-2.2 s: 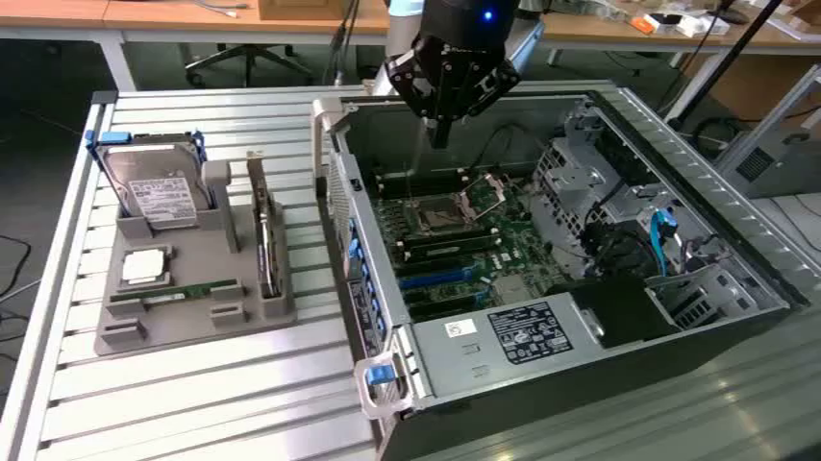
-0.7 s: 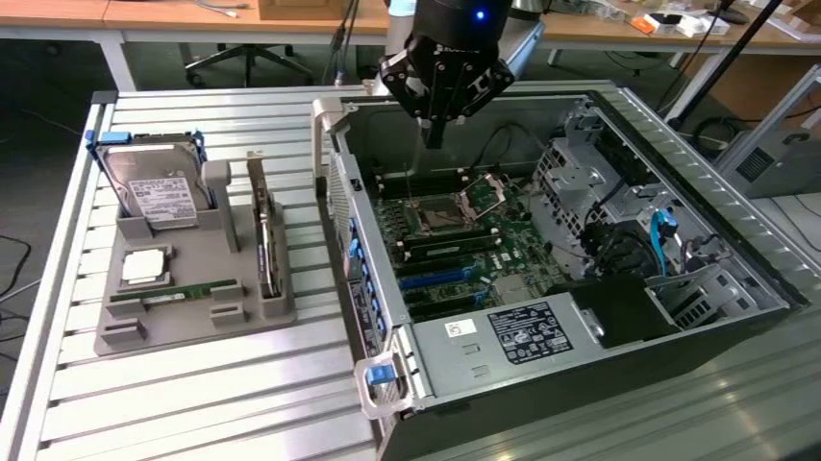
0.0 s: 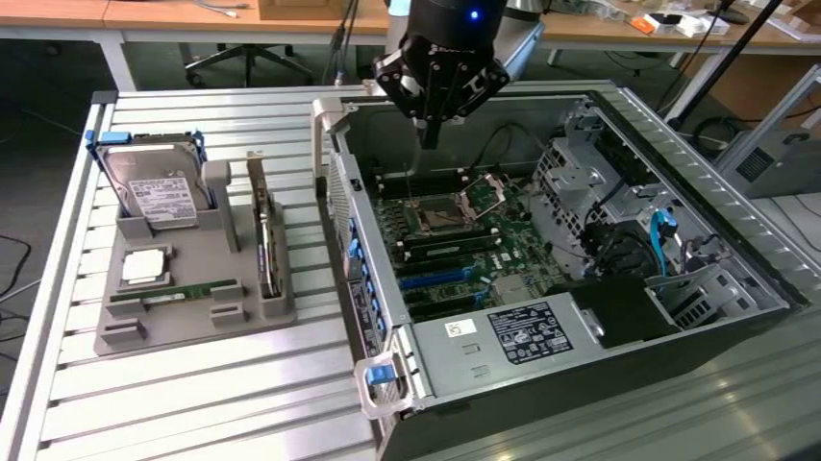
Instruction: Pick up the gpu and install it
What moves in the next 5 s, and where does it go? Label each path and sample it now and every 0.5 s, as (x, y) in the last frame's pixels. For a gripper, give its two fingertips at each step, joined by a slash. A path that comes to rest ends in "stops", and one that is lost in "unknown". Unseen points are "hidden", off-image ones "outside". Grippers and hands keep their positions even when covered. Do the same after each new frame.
gripper: (427, 139)/(427, 139) (425, 139)/(424, 139) (423, 139)/(422, 139) (421, 139)/(420, 139) (419, 140)/(419, 140) (418, 140)/(417, 140) (416, 140)/(415, 140) stops

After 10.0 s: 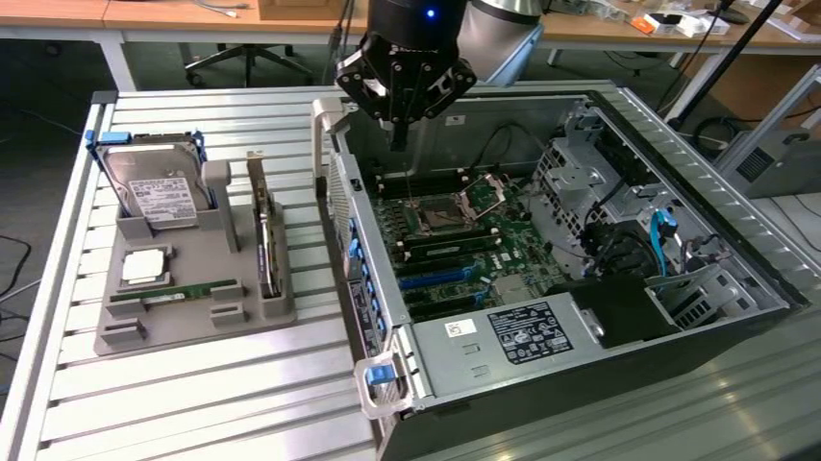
gripper: (396, 142)/(396, 142) (394, 142)/(394, 142) (392, 142)/(391, 142) (390, 142)/(389, 142) (387, 142)/(387, 142) (383, 143)/(383, 143) (381, 143)/(380, 143) (378, 143)/(378, 143) (376, 143)/(376, 143) stops

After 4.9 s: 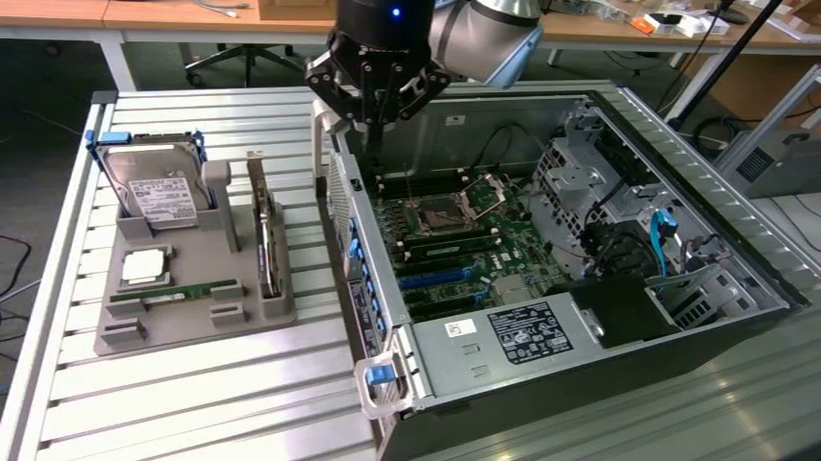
gripper: (372, 144)/(371, 144) (370, 144)/(369, 144) (368, 144)/(367, 144) (366, 144)/(365, 144) (364, 144)/(364, 144) (363, 144)/(362, 144) (361, 144)/(361, 144) (360, 145)/(360, 145) stops

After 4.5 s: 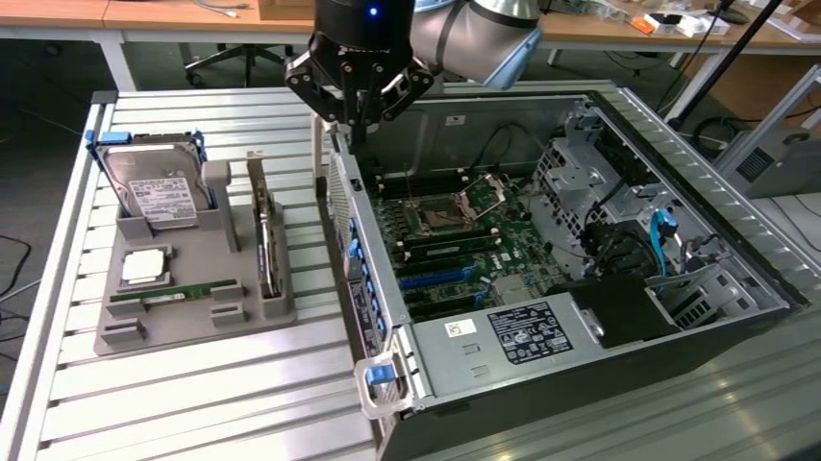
gripper: (357, 145)/(356, 145) (354, 145)/(353, 145) (352, 145)/(351, 145) (350, 146)/(349, 146) (348, 146)/(347, 146) (346, 146)/(345, 146) (344, 146)/(344, 146) (343, 146)/(342, 146) stops

